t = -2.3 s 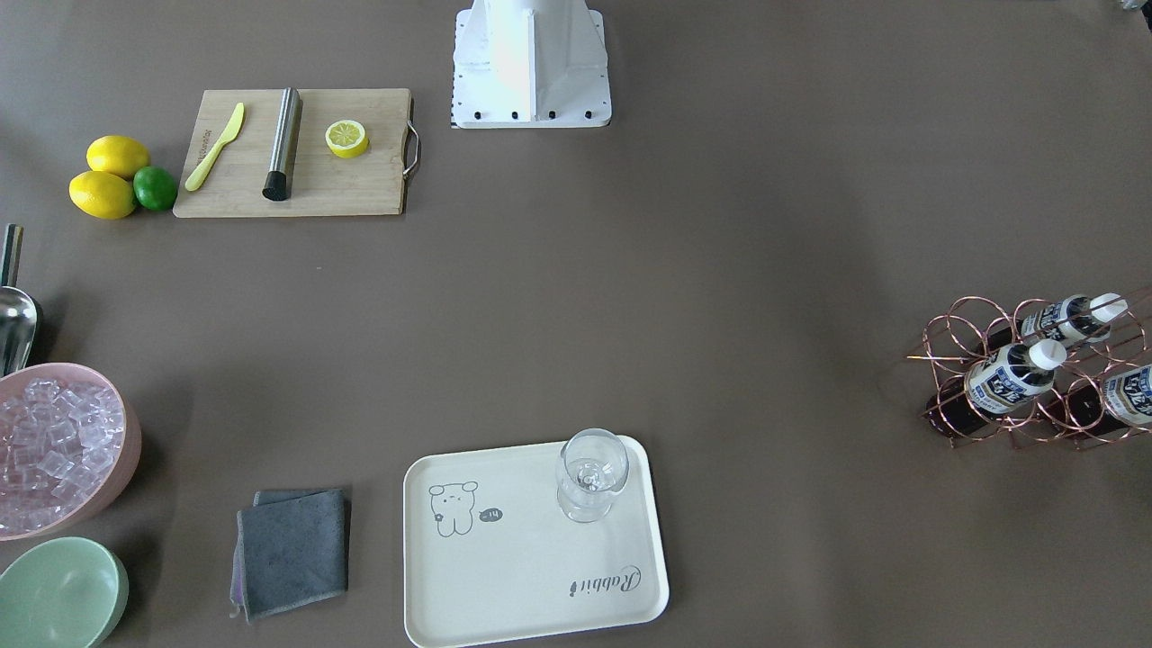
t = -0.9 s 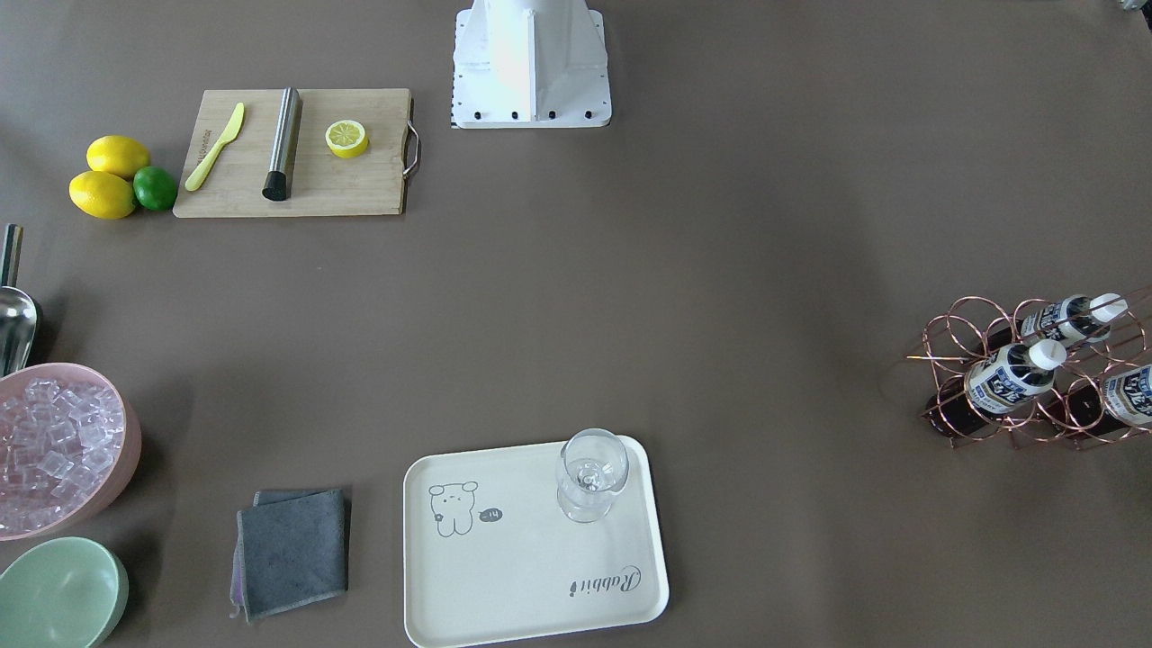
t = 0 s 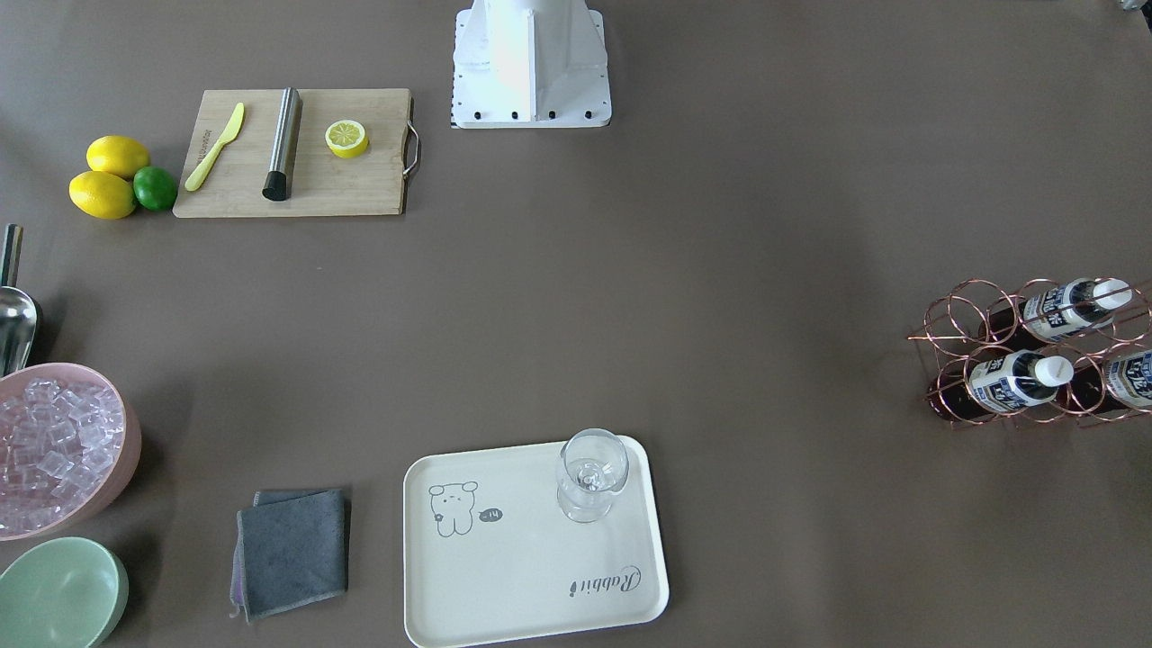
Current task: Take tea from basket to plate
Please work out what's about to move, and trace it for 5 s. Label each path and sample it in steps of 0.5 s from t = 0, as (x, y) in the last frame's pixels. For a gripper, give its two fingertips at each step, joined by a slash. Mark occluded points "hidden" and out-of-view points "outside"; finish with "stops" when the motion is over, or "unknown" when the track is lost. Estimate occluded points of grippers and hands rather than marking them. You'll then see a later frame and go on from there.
copper wire basket: (1051, 349) (1017, 349) (983, 348) (932, 342) (844, 326) (740, 302) (611, 266) (578, 258) (567, 256) (558, 254) (558, 254)
tea bottle with white cap: (999, 385) (963, 388) (927, 391) (875, 388) (787, 374) (678, 347) (541, 305) (506, 289) (495, 279) (486, 270) (486, 270)
tea bottle with white cap: (1057, 313) (1019, 312) (982, 311) (929, 304) (842, 286) (737, 262) (608, 229) (575, 220) (565, 216) stops
tea bottle with white cap: (1127, 382) (1097, 380) (1068, 378) (1020, 369) (931, 347) (823, 321) (687, 287) (649, 279) (635, 276) (623, 274) (623, 274)
robot's left gripper: outside outside (1125, 288)/(1111, 270) (991, 261)/(977, 243) (812, 221)/(800, 205) (679, 193)/(671, 178) (600, 171)/(594, 157) (590, 170)/(585, 156) (576, 180)/(572, 166) stops
robot's right gripper: outside outside outside outside outside outside outside (142, 237)/(72, 297) (307, 204)/(252, 271) (397, 177)/(349, 245) (446, 181)/(399, 242)

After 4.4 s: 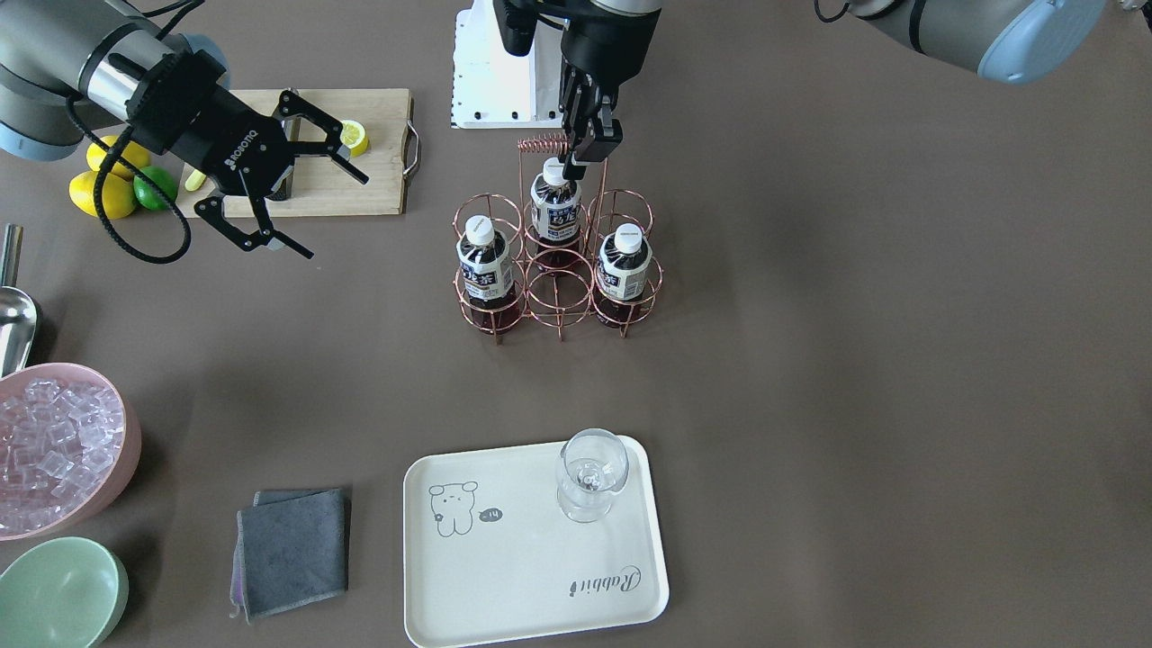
tea bottle with white cap: (486, 270) (486, 270) (486, 270) (486, 270) (486, 267) (485, 260) (484, 253) (472, 261) (450, 281) (448, 345) (447, 441)
robot's right gripper: (390, 179)/(341, 247) (440, 179)/(394, 241) (483, 188)/(439, 244) (504, 199)/(460, 251) (512, 212)/(475, 255) (505, 231)/(489, 250) (501, 204)/(482, 225) (493, 197)/(470, 221) (460, 232)/(433, 258) (448, 362)/(419, 388) (461, 472)/(430, 497)

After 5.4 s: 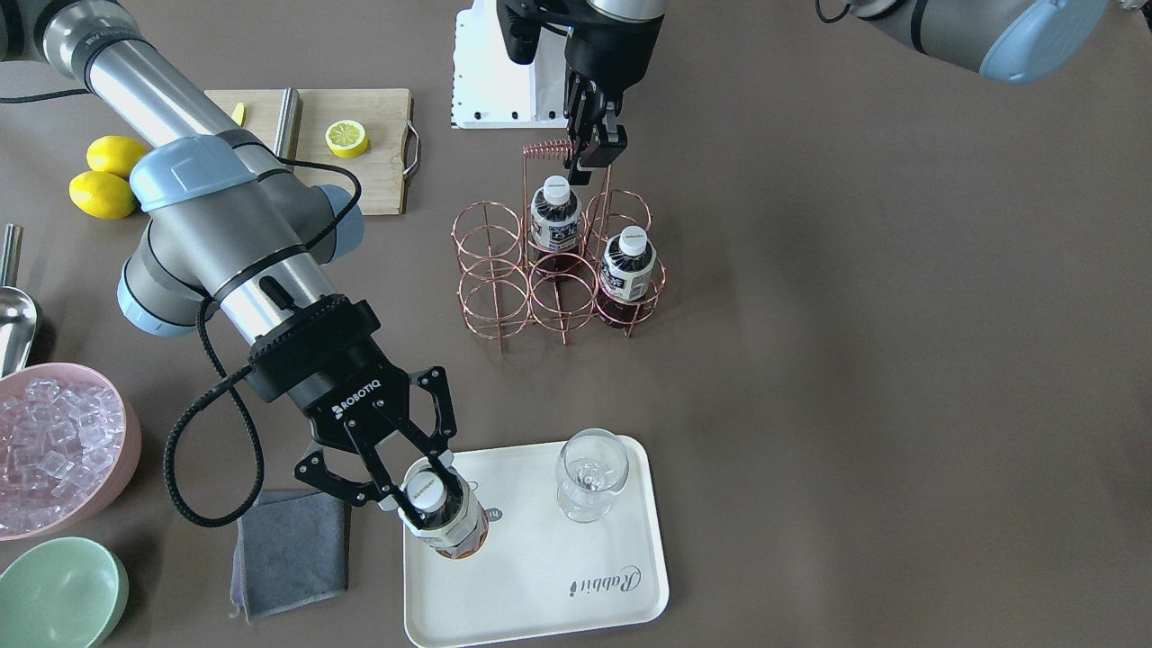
copper wire basket: (560, 259) (561, 261) (599, 272) (639, 284) (698, 295) (821, 304) (944, 312) (1035, 322) (1044, 332) (1051, 343) (1050, 349)
tea bottle with white cap: (446, 515) (458, 535) stops
tea bottle with white cap: (556, 227) (560, 228) (597, 238) (637, 249) (697, 259) (823, 266) (949, 274) (1043, 282) (1052, 293) (1060, 303) (1059, 311)
tea bottle with white cap: (626, 275) (631, 282) (673, 294) (717, 306) (780, 317) (904, 323) (1029, 330) (1121, 339) (1124, 355) (1127, 370) (1126, 377)
robot's left gripper: (580, 186)/(576, 173) (591, 188)/(586, 175) (618, 194)/(611, 180) (715, 216)/(706, 200) (911, 237)/(898, 219) (1067, 241)/(1051, 224) outside/(1145, 216) outside outside outside outside
robot's right gripper: (452, 516)/(420, 541) (468, 528)/(438, 550) (470, 525)/(441, 546) (479, 511)/(423, 551) (494, 485)/(411, 543) (432, 409)/(338, 464) (315, 318)/(209, 358) (163, 340)/(48, 364) outside outside outside

